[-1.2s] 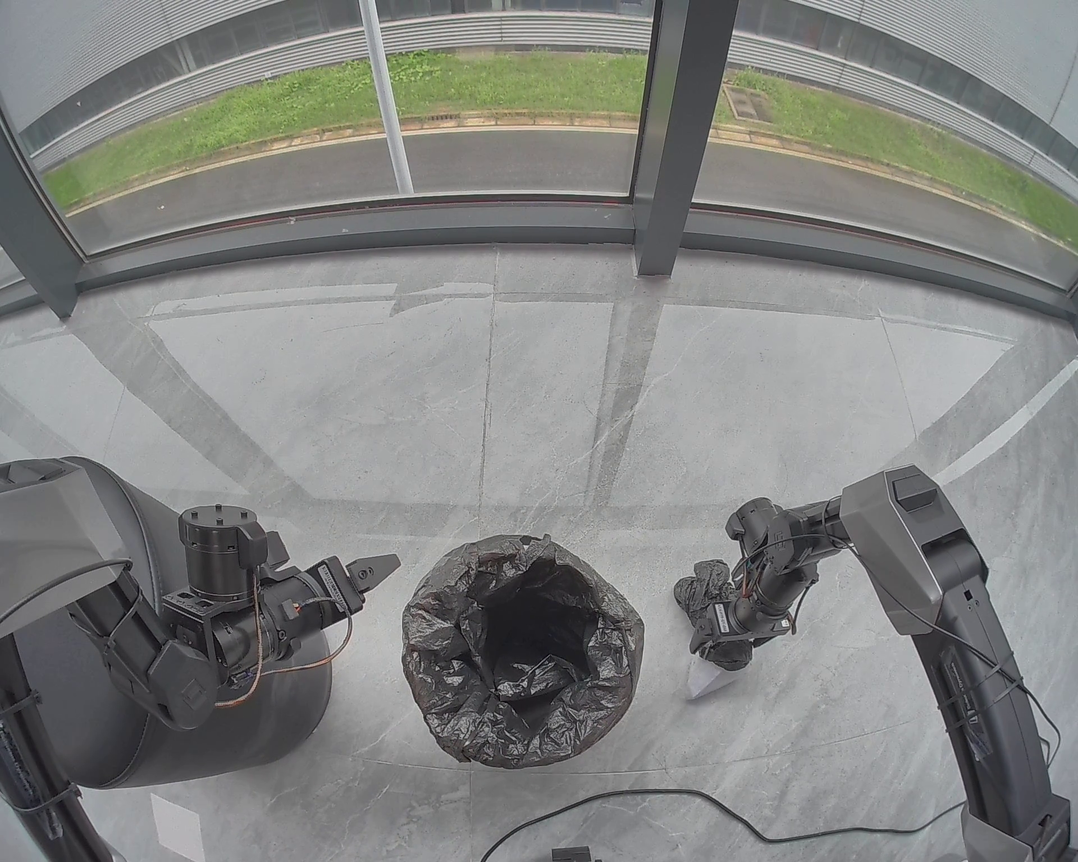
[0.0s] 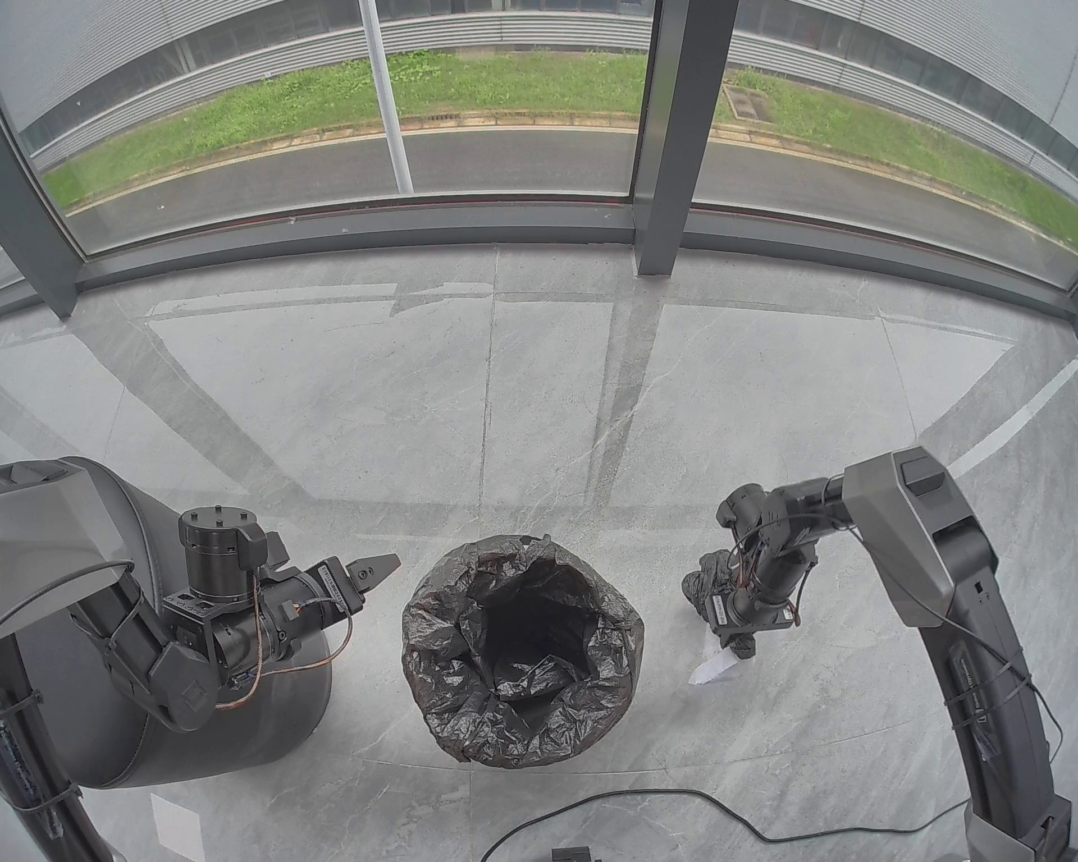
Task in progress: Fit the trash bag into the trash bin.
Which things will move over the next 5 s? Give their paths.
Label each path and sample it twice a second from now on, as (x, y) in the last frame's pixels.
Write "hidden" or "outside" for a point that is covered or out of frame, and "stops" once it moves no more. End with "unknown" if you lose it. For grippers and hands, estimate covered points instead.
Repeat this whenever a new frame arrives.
crumpled black plastic bag with white paper: (716, 620) (674, 695) (613, 734) (542, 710) (540, 665) stops
robot's right gripper: (732, 636) (750, 689) (650, 765) (570, 734) (568, 690) (565, 677) (535, 675) (534, 682) (530, 708) (553, 713) (534, 696)

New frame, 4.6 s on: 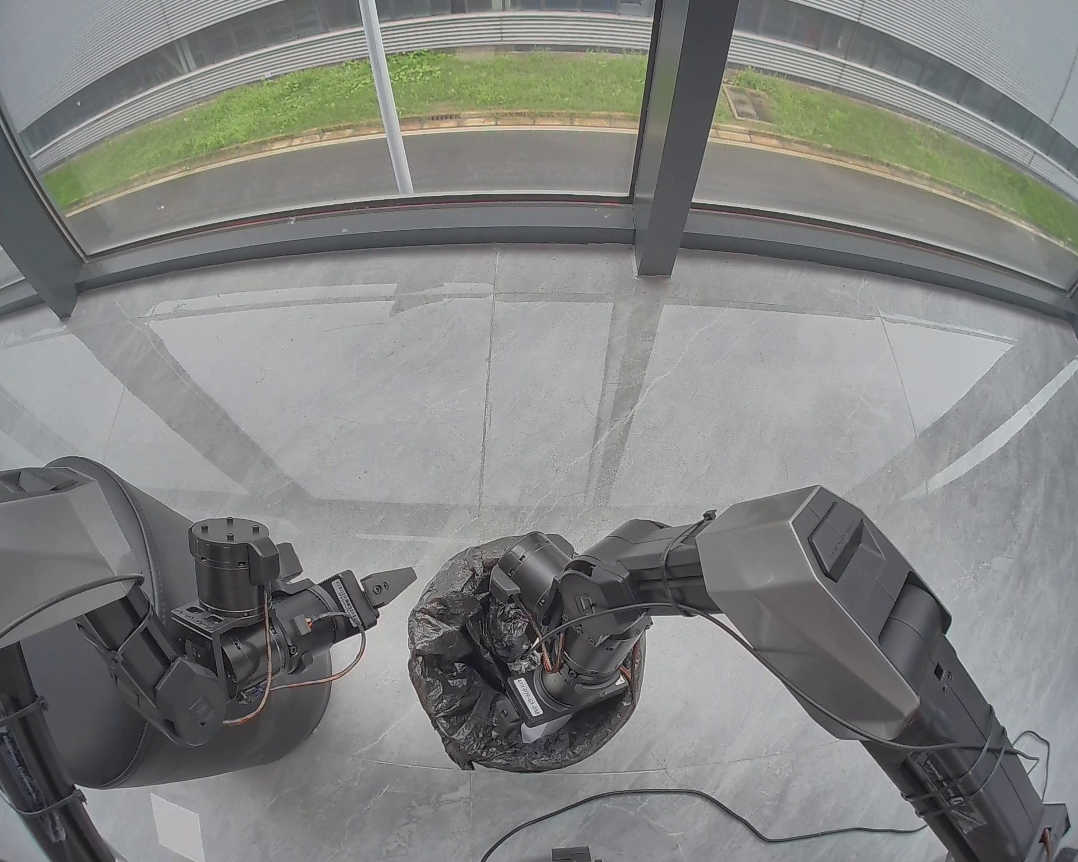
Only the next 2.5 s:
robot's right gripper: (551, 711) (531, 689) (510, 668) (530, 685) (531, 685) (594, 709)

